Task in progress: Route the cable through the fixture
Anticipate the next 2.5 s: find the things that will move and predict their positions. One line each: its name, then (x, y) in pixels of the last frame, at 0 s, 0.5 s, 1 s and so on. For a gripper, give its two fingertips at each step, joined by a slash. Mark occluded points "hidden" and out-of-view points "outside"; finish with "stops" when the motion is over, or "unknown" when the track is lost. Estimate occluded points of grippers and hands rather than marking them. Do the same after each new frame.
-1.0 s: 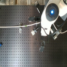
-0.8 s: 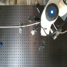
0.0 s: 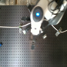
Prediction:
white cable: (34, 22) (34, 21) (33, 21) (33, 21) stops
robot's right gripper: (36, 23)/(36, 23) (35, 24)/(35, 23) (35, 23)/(35, 23) (35, 23)/(35, 22) stops

